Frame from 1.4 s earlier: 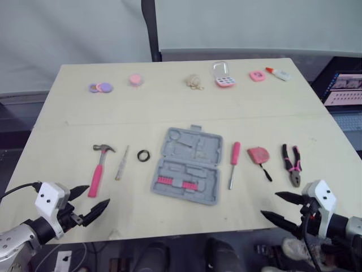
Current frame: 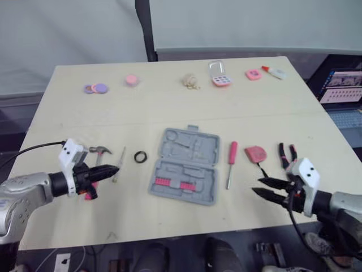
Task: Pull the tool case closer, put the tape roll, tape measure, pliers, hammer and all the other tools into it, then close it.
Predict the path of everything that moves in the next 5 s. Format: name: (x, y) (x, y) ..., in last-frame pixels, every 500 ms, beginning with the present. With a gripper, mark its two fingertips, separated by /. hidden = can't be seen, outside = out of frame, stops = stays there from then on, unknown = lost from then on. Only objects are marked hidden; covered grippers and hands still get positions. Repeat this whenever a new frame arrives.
grey tool case: (185, 165) (185, 165) (185, 165) (185, 165) (185, 165) (185, 166) (185, 169) (183, 179) (181, 190) (180, 198) (179, 204)
left gripper: (118, 167)/(119, 169) (129, 161)/(131, 163) (141, 156)/(142, 158) (150, 154)/(152, 156) (157, 157)/(157, 159) (161, 158)/(161, 159) (160, 162)/(160, 164) (157, 173)/(156, 175) (153, 184)/(153, 186) (151, 192)/(151, 194) (149, 199)/(149, 201)
right gripper: (257, 180)/(251, 189) (246, 174)/(241, 181) (234, 169)/(232, 173) (224, 166)/(222, 168) (218, 165)/(216, 167) (215, 164)/(214, 166) (213, 165)/(212, 167) (212, 173)/(211, 175) (210, 184)/(209, 185) (209, 190)/(208, 192) (207, 195)/(206, 197)

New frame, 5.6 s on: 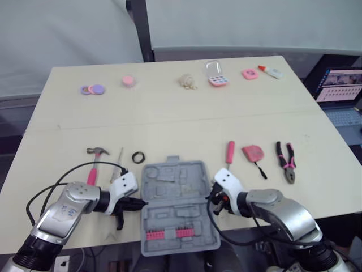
left gripper: (148, 202)/(148, 204) (148, 202)/(148, 203) (132, 187)/(133, 189) (94, 198)/(101, 206) (74, 210)/(90, 225) (72, 206)/(89, 223) (82, 199)/(98, 217) (102, 174)/(107, 201) (104, 160)/(112, 178) (119, 157)/(119, 174) (133, 154)/(127, 172)
right gripper: (206, 197)/(205, 199) (207, 197)/(206, 199) (220, 190)/(219, 192) (254, 198)/(251, 204) (270, 198)/(257, 218) (270, 197)/(257, 219) (263, 175)/(249, 199) (262, 172)/(248, 198) (266, 169)/(252, 195) (276, 176)/(260, 202) (283, 184)/(265, 208)

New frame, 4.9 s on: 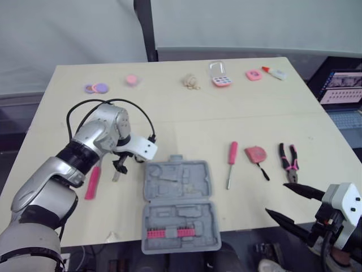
black tape roll: (140, 157) (141, 157) (142, 156) (140, 158) (135, 157) (140, 156) (152, 165) (156, 169) stops
left gripper: (132, 154)/(127, 172) (137, 153)/(131, 173) (140, 153)/(133, 173) (139, 155)/(136, 169) (135, 155)/(136, 162) (140, 154)/(140, 162) (153, 163)/(153, 171) (156, 167)/(156, 174) stops
right gripper: (283, 184)/(265, 209) (284, 183)/(266, 208) (283, 182)/(264, 207) (280, 182)/(261, 206) (280, 181)/(260, 205) (281, 179)/(263, 204) (285, 179)/(267, 204) (289, 180)/(271, 206) (292, 181)/(273, 207) stops

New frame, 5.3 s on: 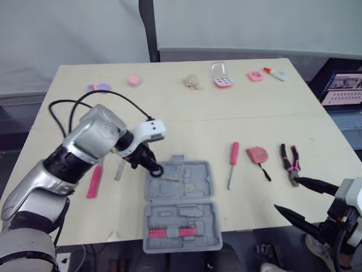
left gripper: (157, 162)/(158, 172) (154, 157)/(156, 165) (154, 154)/(156, 162) (159, 161)/(161, 169) (159, 165)/(161, 173) (160, 167)/(162, 175) (156, 171)/(158, 180) (133, 193)/(136, 201) (110, 215)/(115, 222) (105, 220)/(110, 228) (128, 199)/(132, 209)
right gripper: (293, 178)/(274, 205) (292, 178)/(272, 204) (290, 179)/(271, 203) (287, 181)/(267, 205) (285, 185)/(266, 209) (285, 186)/(265, 209) (284, 187)/(265, 211) (278, 191)/(261, 215) (272, 195)/(257, 220) (272, 193)/(257, 215) (280, 181)/(260, 199)

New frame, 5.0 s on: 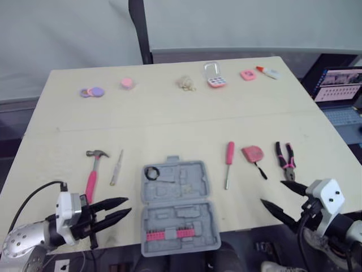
pink tape measure: (253, 154) (253, 154) (253, 154) (253, 153) (249, 152) (248, 152) (249, 153) (250, 155) (251, 164) (251, 178) (251, 186)
left gripper: (128, 199)/(132, 209) (134, 192)/(140, 209) (136, 186)/(146, 215) (136, 183)/(148, 210) (138, 183)/(150, 210) (140, 183)/(153, 210) (142, 183)/(154, 210) (143, 184)/(156, 211) (142, 187)/(154, 216) (138, 194)/(148, 224) (134, 197)/(143, 229)
right gripper: (280, 181)/(260, 199) (281, 170)/(261, 184) (273, 166)/(256, 176) (268, 164)/(249, 172) (262, 161)/(245, 168) (260, 161)/(244, 166) (256, 163)/(249, 166) (254, 167)/(252, 169) (254, 176)/(252, 179) (253, 190)/(251, 193) (253, 199)/(251, 201)

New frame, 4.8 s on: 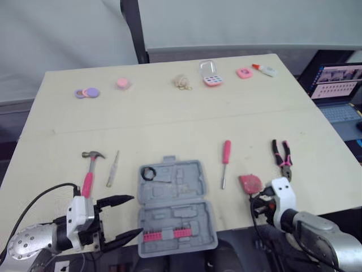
left gripper: (135, 197)/(144, 228) (134, 198)/(143, 230) (134, 198)/(142, 231) (136, 197)/(144, 230) (136, 197)/(145, 229) (135, 199)/(145, 231) (132, 202)/(143, 236) (128, 207)/(138, 242) (126, 207)/(137, 242) (126, 206)/(136, 241) (128, 204)/(138, 239)
right gripper: (253, 198)/(251, 200) (253, 201)/(251, 203) (255, 204)/(249, 208) (266, 202)/(249, 213) (271, 181)/(264, 202) (253, 174)/(259, 199) (248, 176)/(254, 201) (244, 177)/(251, 201) (243, 178)/(250, 202) (243, 179)/(249, 203) (243, 176)/(251, 201)

